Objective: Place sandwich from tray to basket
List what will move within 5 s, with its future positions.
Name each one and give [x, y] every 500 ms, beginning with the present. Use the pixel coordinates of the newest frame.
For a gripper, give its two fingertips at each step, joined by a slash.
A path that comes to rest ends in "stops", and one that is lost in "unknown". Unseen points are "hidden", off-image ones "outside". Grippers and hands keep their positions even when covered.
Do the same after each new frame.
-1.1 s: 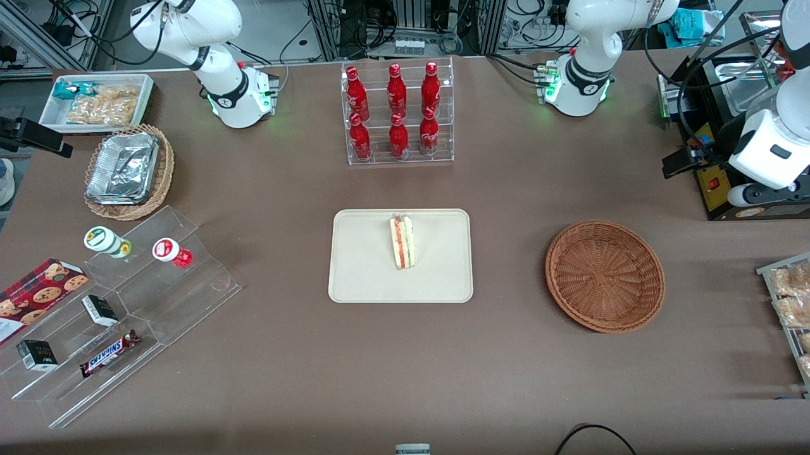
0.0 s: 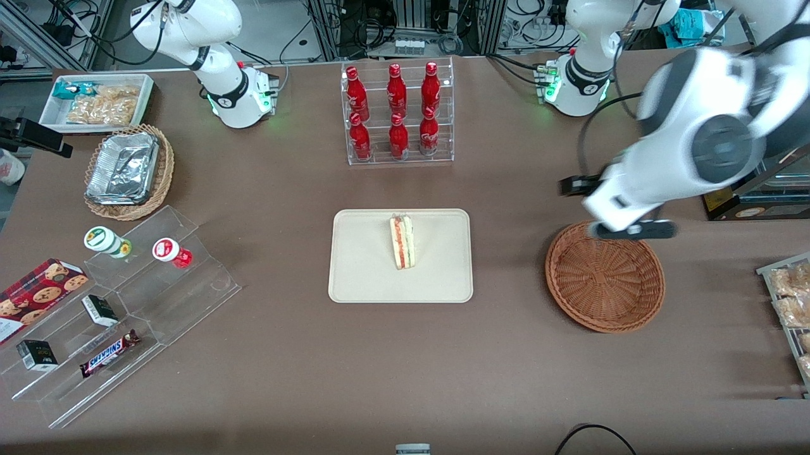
wrapped triangular sandwich: [402, 241] [402, 241] [402, 241] [402, 241] [403, 242] [409, 247] [446, 261] [541, 256] [596, 242] [605, 250] [605, 261]
gripper: [567, 192]/[613, 191] [456, 208]/[496, 201] [401, 223]/[436, 212] [387, 233]/[420, 221] [387, 238]/[417, 223] [397, 236]/[410, 229] [434, 252]/[439, 248] [541, 242]/[546, 237] [607, 238]/[613, 234] [609, 246]/[617, 240] [606, 261]/[618, 252]

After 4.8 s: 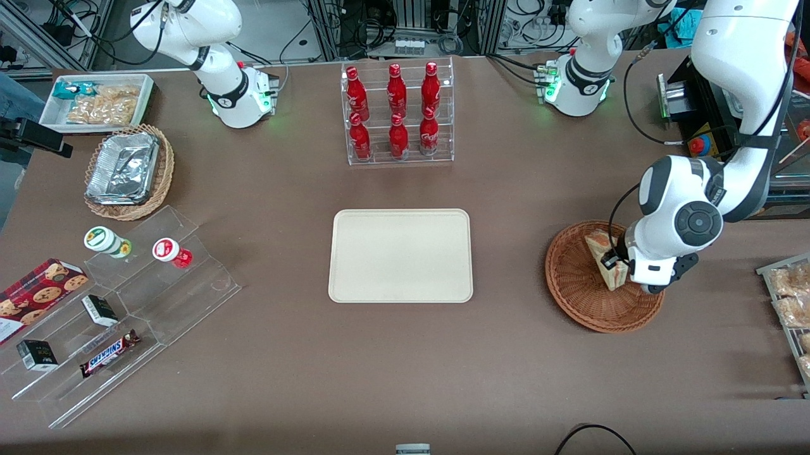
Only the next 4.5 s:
gripper: [609, 256]/[617, 250] [607, 270]/[629, 252] [643, 217]/[684, 199] [660, 155]/[713, 145] [640, 152]/[694, 141] [620, 157]/[672, 147] [645, 166]/[693, 153] [674, 169]/[721, 153] [666, 164]/[714, 149] [659, 160]/[708, 146]

